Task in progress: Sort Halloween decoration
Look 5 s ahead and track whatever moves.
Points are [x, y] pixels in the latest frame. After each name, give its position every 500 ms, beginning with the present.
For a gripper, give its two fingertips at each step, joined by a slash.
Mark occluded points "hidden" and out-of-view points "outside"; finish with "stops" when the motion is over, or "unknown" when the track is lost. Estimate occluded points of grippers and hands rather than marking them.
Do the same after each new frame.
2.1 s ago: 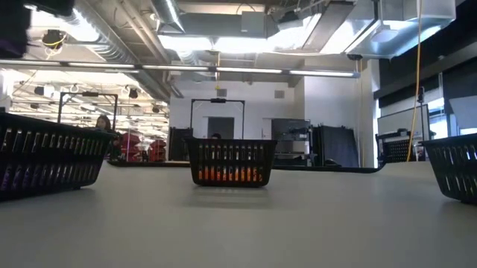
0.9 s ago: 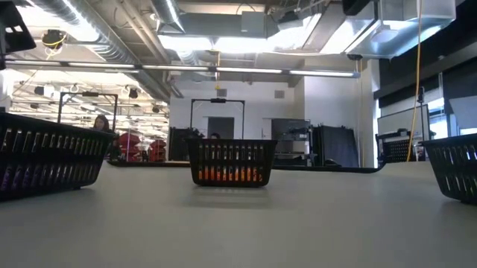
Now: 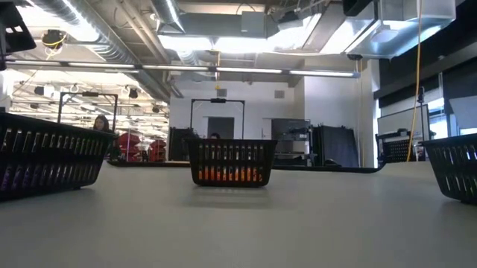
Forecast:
robot's left gripper: outside outside outside [75, 59]/[63, 40] outside outside outside outside outside outside outside

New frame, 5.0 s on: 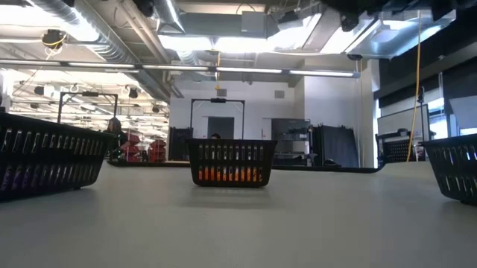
robot's right gripper: outside outside outside outside outside outside outside/[410, 0] [406, 8]/[398, 15] [408, 9]/[400, 16] [414, 14]/[405, 20] [391, 45]/[385, 49]

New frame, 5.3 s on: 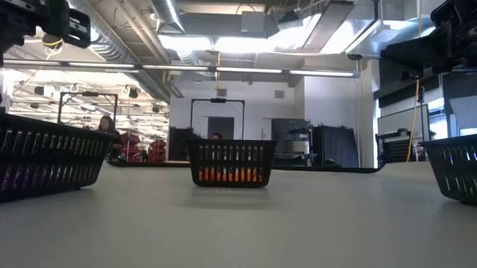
robot's left gripper: outside outside [79, 9]/outside [73, 1]/outside outside outside outside outside [96, 9]/outside stops
robot's right gripper: [388, 49]/[383, 53] [391, 51]/[385, 55] [394, 51]/[387, 55] [394, 61]/[388, 65] [394, 66]/[388, 70] [399, 88]/[393, 91] stops

